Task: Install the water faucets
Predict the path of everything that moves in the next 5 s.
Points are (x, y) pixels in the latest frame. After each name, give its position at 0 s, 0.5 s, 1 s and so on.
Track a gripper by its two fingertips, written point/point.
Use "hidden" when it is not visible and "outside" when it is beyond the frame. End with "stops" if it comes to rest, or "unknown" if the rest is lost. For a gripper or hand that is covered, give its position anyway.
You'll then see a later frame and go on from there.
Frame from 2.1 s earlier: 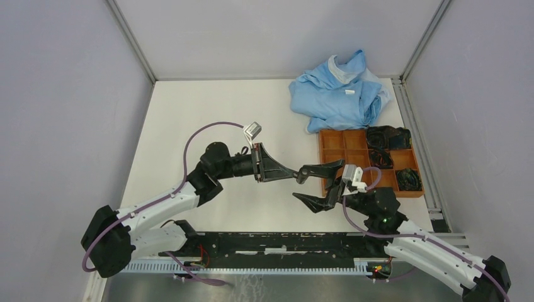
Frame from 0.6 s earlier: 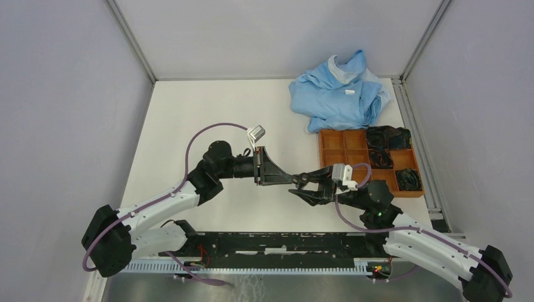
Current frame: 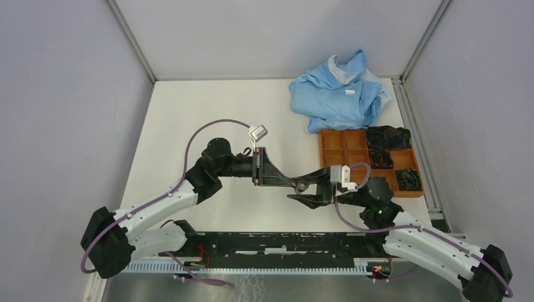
dark metal faucet with lever: (300, 185) (300, 182) (300, 181) (301, 178) (302, 178) (302, 177) (302, 176) (303, 176) (301, 174) (296, 173) (293, 176)
robot's left gripper: (291, 182)/(292, 182) (291, 181)/(292, 181) (291, 180)/(292, 179) (291, 176)/(292, 176) (293, 175)/(293, 175) (294, 175)/(294, 175) (294, 175)/(294, 175) (294, 174)/(295, 174) (286, 171)/(292, 167) (225, 150)/(246, 142) (208, 163)/(228, 157)
robot's right gripper: (287, 195)/(289, 180) (291, 190)/(295, 171) (290, 187)/(292, 177) (291, 183)/(294, 174) (290, 185)/(293, 174) (292, 184)/(296, 170) (290, 184)/(294, 171) (291, 181)/(294, 172) (296, 177)/(299, 169) (286, 180)/(289, 172) (287, 183)/(291, 176)

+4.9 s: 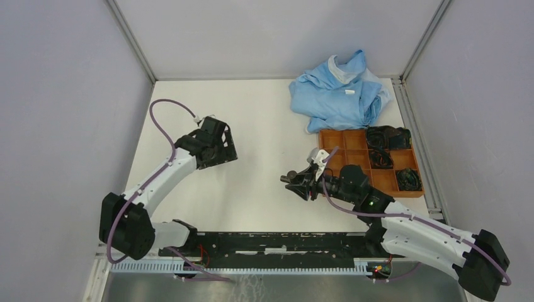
dark metal faucet with lever: (292, 178) (295, 176) (295, 175) (295, 175) (295, 176) (295, 176) (297, 177) (300, 177) (297, 185) (292, 202) (291, 210)
small silver threaded pipe fitting: hidden hidden hidden (222, 158) (222, 158) (222, 158) (226, 156) (261, 147) (268, 166) (265, 178) (266, 185)
robot's left gripper: (210, 163)/(232, 157) (210, 163)/(227, 157) (212, 163)/(225, 158) (215, 156)/(226, 152) (214, 157)/(223, 153) (218, 157)/(225, 154) (222, 156)/(228, 154) (259, 150)/(262, 149) (268, 168)/(268, 166) (263, 182)/(264, 179) (263, 186)/(264, 183)
robot's right gripper: (286, 185)/(289, 178) (289, 181)/(292, 174) (289, 182)/(293, 175) (288, 183)/(292, 176) (288, 183)/(292, 176) (288, 183)/(292, 176) (290, 184)/(294, 178) (293, 182)/(297, 174) (291, 185)/(295, 177) (292, 200)/(295, 195) (292, 202)/(293, 201)

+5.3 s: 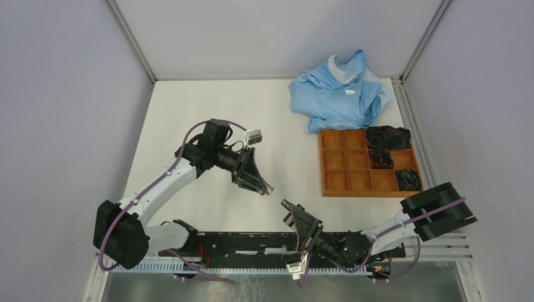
dark metal faucet with lever: (290, 214) (286, 215) (284, 214) (282, 213) (281, 212) (280, 212) (281, 211) (282, 211) (282, 209) (283, 207) (283, 205)
robot's right gripper: (288, 207)/(288, 208) (283, 209)/(283, 210) (281, 208)/(281, 208) (279, 205)/(279, 204) (278, 204)/(279, 203) (278, 205)/(280, 202) (278, 205)/(281, 201) (277, 205)/(282, 199) (277, 203)/(282, 197) stops

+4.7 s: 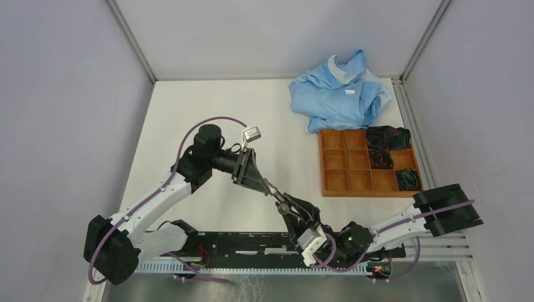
dark metal faucet with lever: (284, 206) (283, 204) (284, 202) (286, 197) (289, 194) (290, 193) (289, 191) (288, 188) (285, 185) (281, 181) (276, 180)
small silver threaded pipe fitting: (270, 188) (270, 185) (269, 184) (268, 180) (267, 180) (266, 180) (265, 179) (263, 179) (261, 179) (258, 179) (253, 177)
robot's left gripper: (270, 192)/(270, 191) (270, 189)/(270, 189) (270, 187)/(269, 187) (270, 183)/(269, 185) (270, 182)/(268, 185) (269, 183)/(267, 186) (269, 181)/(266, 186) (268, 181)/(265, 187) (266, 180)/(264, 186) (263, 178)/(262, 185) (260, 176)/(260, 185)
robot's right gripper: (276, 201)/(282, 194) (274, 200)/(281, 193) (273, 198)/(279, 190) (273, 195)/(280, 187) (274, 194)/(280, 185) (274, 195)/(279, 186) (274, 193)/(278, 184) (273, 192)/(275, 184) (274, 188)/(274, 181) (270, 183)/(270, 179) (266, 184)/(264, 182)

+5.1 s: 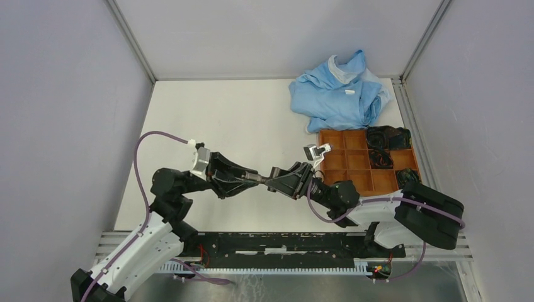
dark metal faucet with lever: (275, 179) (276, 179) (277, 179) (278, 178) (279, 179) (277, 178) (272, 175) (266, 169) stops
small silver threaded pipe fitting: (252, 177) (254, 177) (256, 177) (260, 175) (261, 175) (259, 175) (255, 171) (250, 165) stops
robot's left gripper: (260, 174)/(260, 183) (262, 174)/(262, 183) (263, 174)/(263, 182) (264, 168)/(265, 173) (265, 169)/(266, 171) (262, 169)/(264, 170) (256, 163)/(258, 164) (250, 159)/(252, 158) (247, 154)/(248, 150) (249, 160)/(250, 155) (249, 162)/(250, 157)
robot's right gripper: (264, 183)/(262, 181) (267, 183)/(264, 184) (268, 183)/(266, 186) (269, 179)/(267, 184) (271, 179)/(269, 185) (269, 179)/(268, 185) (270, 176)/(267, 189) (274, 182)/(271, 199) (280, 172)/(288, 163) (276, 189)/(289, 164) (268, 185)/(279, 160)

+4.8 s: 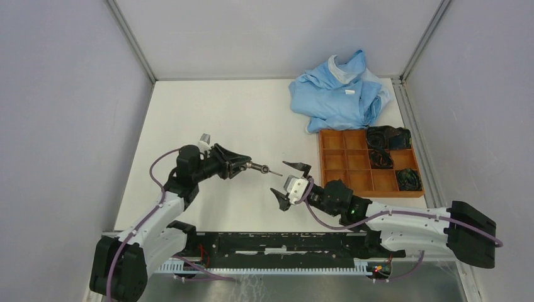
dark metal faucet with lever: (264, 169) (265, 170) (265, 170) (264, 170) (261, 174) (258, 180) (258, 181) (257, 177) stops
robot's right gripper: (271, 187)/(282, 162) (264, 187)/(272, 162) (258, 180)/(264, 163) (258, 174)/(261, 166) (255, 174)/(257, 168) (250, 180)/(250, 181) (261, 184)/(260, 187) (278, 183)/(288, 164) (277, 189)/(288, 166) (259, 185)/(263, 168) (251, 175)/(252, 171)

